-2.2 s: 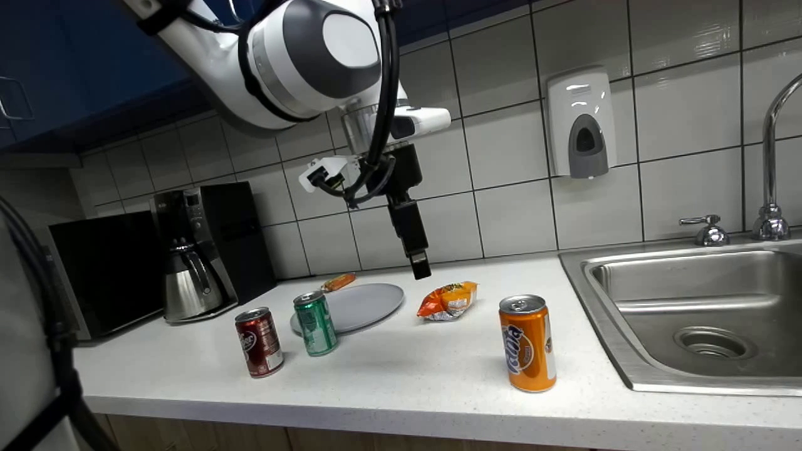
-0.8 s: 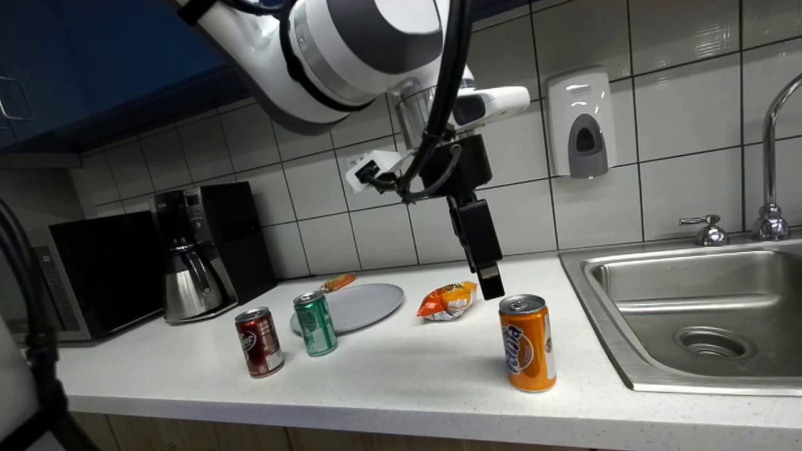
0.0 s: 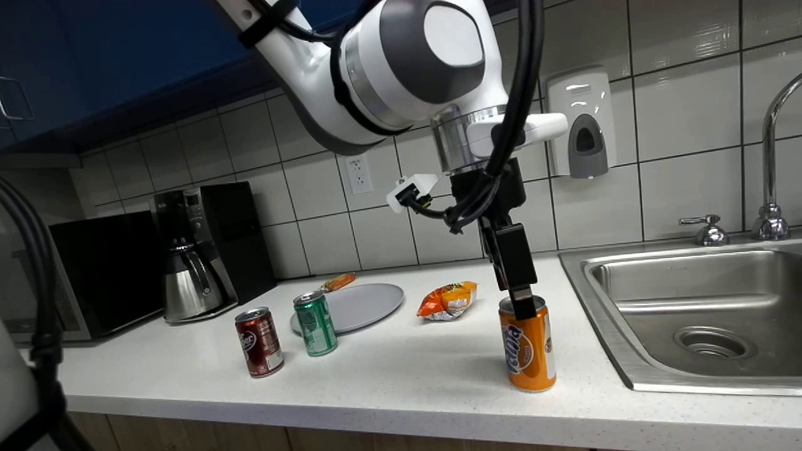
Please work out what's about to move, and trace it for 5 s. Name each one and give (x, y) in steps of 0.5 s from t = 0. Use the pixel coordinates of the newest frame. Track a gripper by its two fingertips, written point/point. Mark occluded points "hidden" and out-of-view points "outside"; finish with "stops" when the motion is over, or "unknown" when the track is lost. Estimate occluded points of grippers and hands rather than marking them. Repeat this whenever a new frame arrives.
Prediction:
orange soda can: (528, 343) (528, 343) (528, 344) (528, 346) (522, 337) (496, 311) (470, 284) (451, 270) (431, 261) (410, 259) (391, 261)
gripper: (529, 318)/(507, 291) (537, 327)/(514, 300) (536, 336)/(512, 309) (537, 340)/(522, 321) (529, 331)/(514, 313) (501, 300)/(487, 286) (476, 277)/(463, 266) (456, 260)/(443, 252) (437, 252)/(424, 246) (414, 249)/(401, 245) (393, 251)/(381, 248)

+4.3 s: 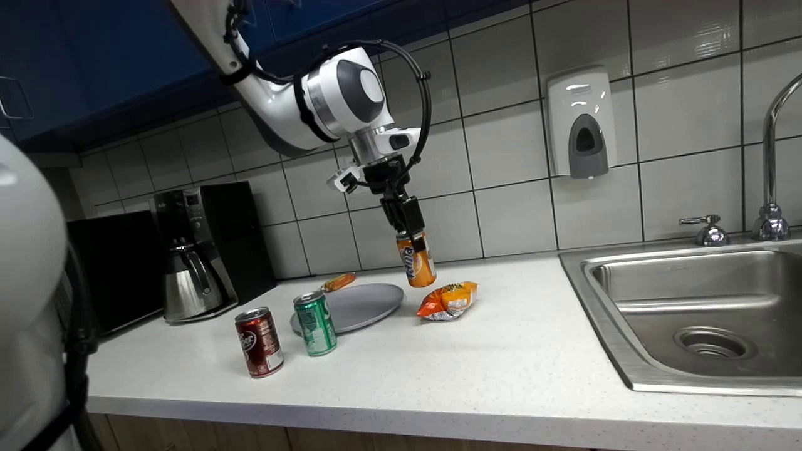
orange soda can: (416, 258) (397, 260) (378, 263) (373, 268) (369, 273) (369, 278) stops
gripper: (422, 250)/(409, 245) (399, 250)/(387, 246) (383, 253)/(371, 251) (374, 256)/(363, 254) (373, 261)/(361, 260) (373, 267)/(362, 266) (375, 262)/(360, 260) (374, 252)/(357, 250) (364, 249)/(345, 247) (353, 253)/(331, 253) (340, 259)/(318, 261)

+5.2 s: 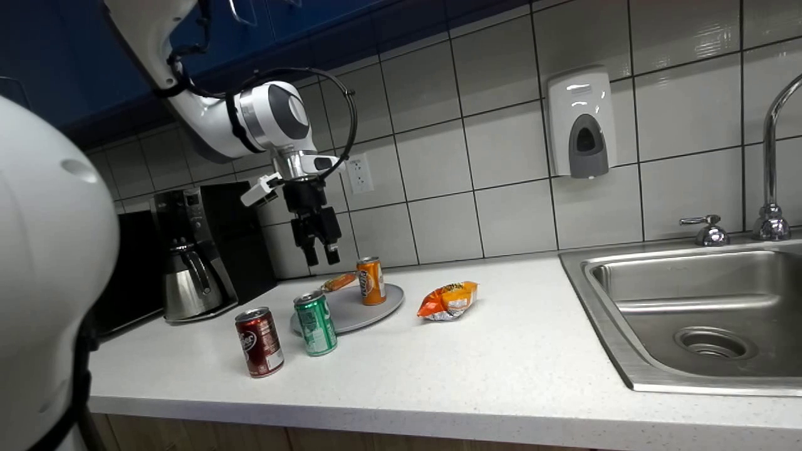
green soda can: (316, 323) (316, 323) (316, 323) (316, 323) (316, 323) (316, 323) (316, 322) (316, 310) (318, 291) (324, 281) (331, 279)
gripper: (336, 262)/(314, 265) (332, 274)/(310, 276) (332, 284)/(309, 284) (332, 298)/(307, 297) (330, 306)/(304, 304) (328, 312)/(303, 309) (325, 316)/(307, 314) (325, 303)/(307, 301) (327, 283)/(309, 282) (334, 273)/(316, 273) (341, 272)/(323, 273)

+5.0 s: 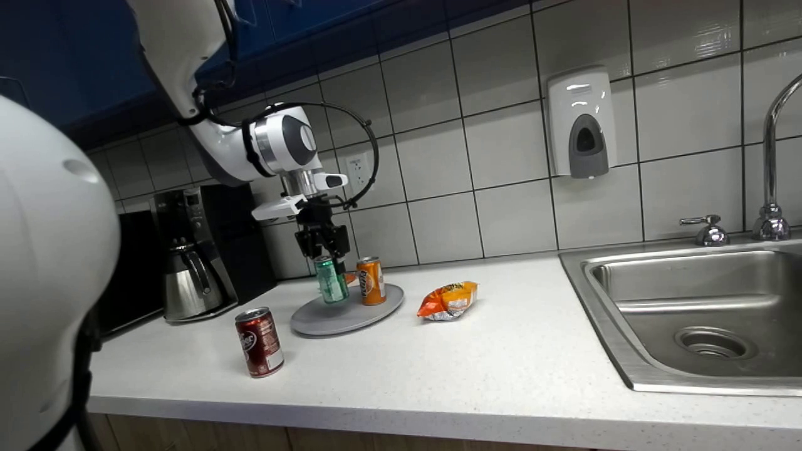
gripper: (341, 272)/(323, 273) (340, 272)/(321, 273) (340, 275)/(322, 276) (343, 270)/(317, 271) (339, 266)/(311, 268) (332, 267)/(304, 270) (321, 277)/(291, 279) (312, 285)/(282, 287) (304, 297)/(273, 299) (298, 308)/(267, 309) (290, 314)/(260, 313)

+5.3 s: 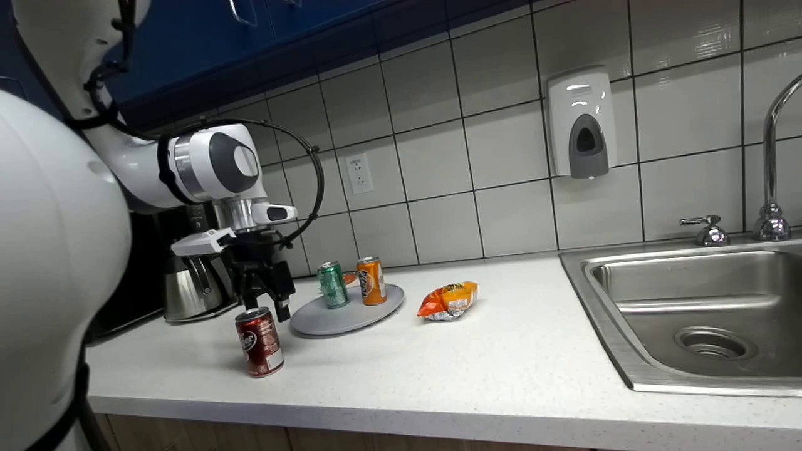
dark red soda can: (259, 342) (259, 342) (259, 342) (259, 342) (259, 342) (267, 327) (280, 308) (300, 296) (321, 292) (334, 294) (339, 296)
gripper: (285, 317)/(254, 316) (280, 322)/(249, 319) (277, 323)/(246, 320) (273, 325)/(246, 323) (268, 328)/(248, 326) (275, 315)/(255, 313) (286, 296)/(267, 294) (308, 282)/(290, 281) (330, 280)/(312, 279) (344, 283)/(326, 282) (348, 284)/(330, 282)

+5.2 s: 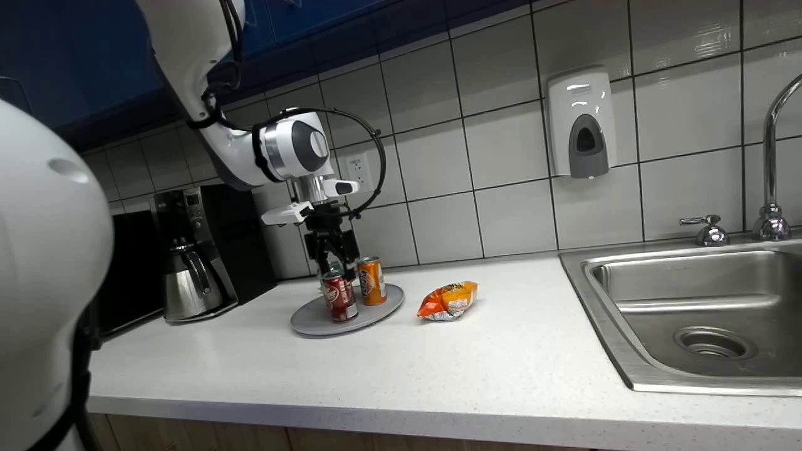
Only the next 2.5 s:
gripper: (351, 278)/(327, 277) (348, 268)/(322, 268) (343, 257)/(316, 258) (329, 252)/(300, 255) (308, 252)/(279, 255) unknown

